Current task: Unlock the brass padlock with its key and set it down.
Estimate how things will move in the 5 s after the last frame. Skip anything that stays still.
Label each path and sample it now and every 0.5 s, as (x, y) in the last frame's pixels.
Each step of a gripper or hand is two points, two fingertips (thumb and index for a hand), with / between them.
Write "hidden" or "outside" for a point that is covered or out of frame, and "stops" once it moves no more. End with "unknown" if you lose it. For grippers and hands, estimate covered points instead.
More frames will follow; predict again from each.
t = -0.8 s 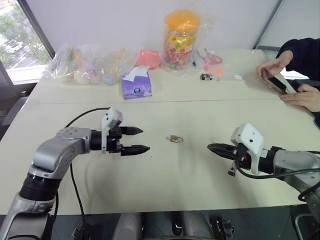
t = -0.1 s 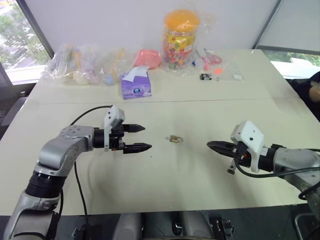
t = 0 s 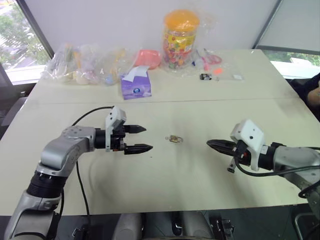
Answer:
brass padlock: (176, 139) (176, 139) (176, 139) (176, 139) (176, 134) (176, 127) (176, 124) stops
small silver key: (168, 138) (168, 138) (168, 138) (168, 138) (167, 133) (166, 126) (166, 122) stops
smartphone: hidden (317, 83) (317, 83) (315, 81) (314, 83) (312, 85) (308, 92) stops
left gripper: (147, 130)/(153, 147) (148, 131)/(154, 149) (148, 133)/(154, 151) (148, 134)/(154, 153) (153, 129)/(158, 143) (160, 124)/(162, 130) (165, 120)/(165, 122) (166, 120)/(167, 123) (167, 119)/(169, 124) (169, 121)/(169, 122) (170, 120)/(170, 122)
right gripper: (207, 142)/(206, 143) (204, 132)/(195, 151) (182, 130)/(175, 150) (171, 133)/(167, 146) (170, 131)/(167, 136) (169, 128)/(169, 124) (169, 126)/(169, 117) (168, 126)/(169, 117) (168, 126)/(169, 118) (169, 125)/(170, 117) (170, 124)/(171, 116)
hand on the right: (318, 83)/(312, 94) (315, 80)/(312, 91) (316, 80)/(313, 89) (313, 78)/(310, 86) (312, 79)/(307, 88) (310, 80)/(306, 90) (307, 86)/(300, 93) stops

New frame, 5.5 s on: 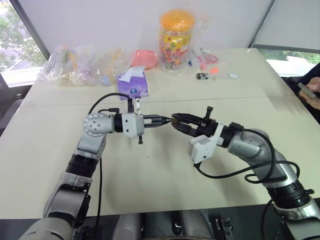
brass padlock: (178, 121) (177, 122) (175, 124) (175, 122) (174, 123) (170, 123) (169, 125) (170, 128) (171, 132) (174, 140) (174, 139)
small silver key: (169, 120) (168, 121) (166, 122) hidden hidden hidden hidden hidden hidden hidden (165, 139)
left gripper: (171, 119)/(171, 121) (170, 119)/(171, 123) (168, 120)/(170, 126) (172, 119)/(174, 124) (171, 120)/(172, 124) (166, 121)/(168, 124) (166, 124)/(168, 127) (168, 127)/(170, 130) (169, 131)/(171, 133) (172, 139)/(174, 140) (163, 131)/(171, 145)
right gripper: (171, 124)/(171, 115) (170, 125)/(170, 116) (169, 127)/(168, 118) (169, 126)/(169, 117) (180, 113)/(174, 124) (186, 109)/(181, 120) (181, 118)/(180, 120) (180, 128)/(179, 129) (193, 140)/(191, 142) (198, 142)/(197, 143) (197, 142)/(195, 143)

